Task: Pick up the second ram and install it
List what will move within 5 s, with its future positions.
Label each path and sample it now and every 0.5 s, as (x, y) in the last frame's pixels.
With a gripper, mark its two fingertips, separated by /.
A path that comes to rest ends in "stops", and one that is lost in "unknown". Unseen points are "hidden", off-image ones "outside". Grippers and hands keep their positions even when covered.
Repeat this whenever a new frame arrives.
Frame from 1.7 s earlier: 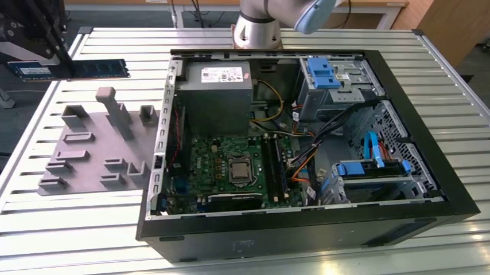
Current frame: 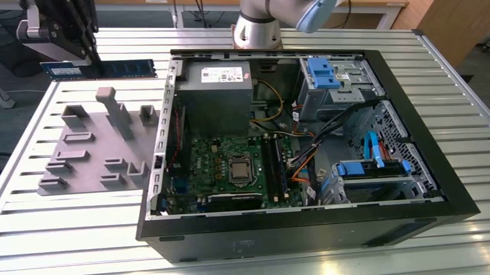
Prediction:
blue RAM stick: (99, 70) (106, 70) (114, 70) (122, 70) (129, 70) (130, 70) (130, 70) (131, 70) (133, 70) stops
gripper: (101, 79)/(101, 81) (110, 79)/(109, 81) (118, 79)/(117, 81) (125, 79)/(125, 81) (131, 79)/(130, 81) (129, 79)/(129, 81) (129, 79)/(128, 81) (131, 79)/(131, 81) (133, 79)/(132, 81) stops

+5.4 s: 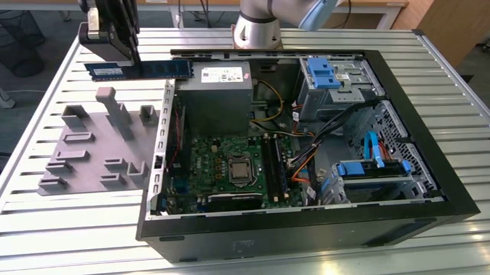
blue RAM stick: (139, 70) (140, 70) (142, 70) (145, 70) (147, 70) (150, 70) (152, 70) (155, 70) (157, 70) (160, 70) (162, 70)
gripper: (138, 79)/(138, 81) (140, 79)/(139, 81) (142, 79)/(141, 81) (144, 79)/(143, 81) (146, 79)/(145, 81) (148, 79)/(148, 81) (150, 79)/(150, 81) (153, 79)/(153, 81) (155, 79)/(155, 81) (157, 79)/(157, 81) (160, 79)/(160, 81)

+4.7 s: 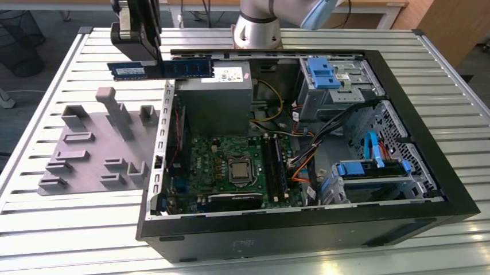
blue RAM stick: (161, 70) (163, 70) (165, 70) (168, 70) (171, 70) (173, 70) (176, 70) (179, 70) (181, 70) (183, 70) (185, 70)
gripper: (158, 79)/(158, 81) (161, 78)/(161, 81) (164, 78)/(163, 81) (166, 78)/(166, 80) (169, 78)/(168, 80) (171, 78)/(171, 80) (174, 78)/(173, 80) (176, 78)/(176, 80) (178, 78)/(178, 80) (180, 78)/(180, 80) (182, 78)/(182, 80)

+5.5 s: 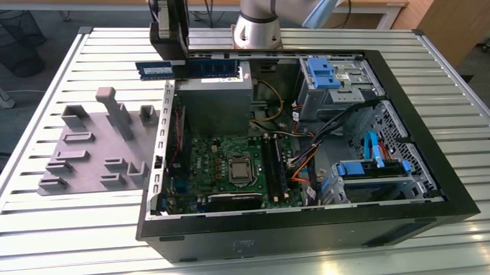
blue RAM stick: (188, 70) (191, 70) (194, 70) (196, 70) (198, 70) (201, 70) (203, 69) (206, 69) (208, 69) (211, 69) (215, 69)
gripper: (184, 78)/(184, 80) (187, 78)/(187, 80) (189, 78)/(189, 80) (192, 78)/(192, 80) (194, 78)/(194, 80) (197, 78)/(197, 80) (199, 78)/(199, 80) (202, 78)/(202, 80) (204, 78)/(204, 80) (207, 78)/(207, 80) (211, 78)/(211, 80)

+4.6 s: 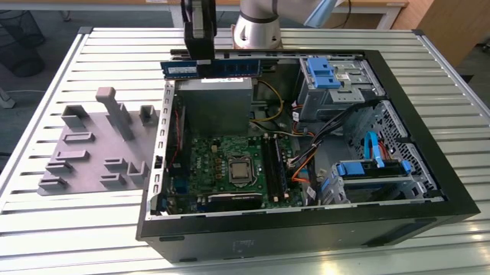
blue RAM stick: (211, 69) (216, 69) (221, 69) (226, 69) (231, 69) (236, 69) (241, 68) (246, 68) (251, 68) (256, 68) (261, 68)
gripper: (207, 78)/(207, 80) (212, 78)/(212, 80) (217, 77)/(217, 79) (221, 77)/(221, 79) (226, 77)/(226, 79) (230, 77)/(230, 79) (235, 77)/(235, 79) (240, 77)/(240, 79) (245, 77)/(245, 79) (250, 77)/(250, 79) (254, 77)/(255, 79)

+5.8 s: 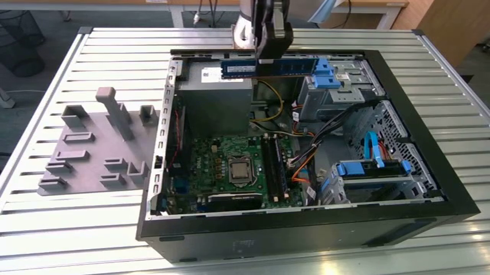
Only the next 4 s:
blue RAM stick: (269, 68) (273, 68) (277, 68) (280, 68) stops
gripper: (262, 77)/(262, 79) (267, 76)/(268, 78) (271, 76)/(271, 78) stops

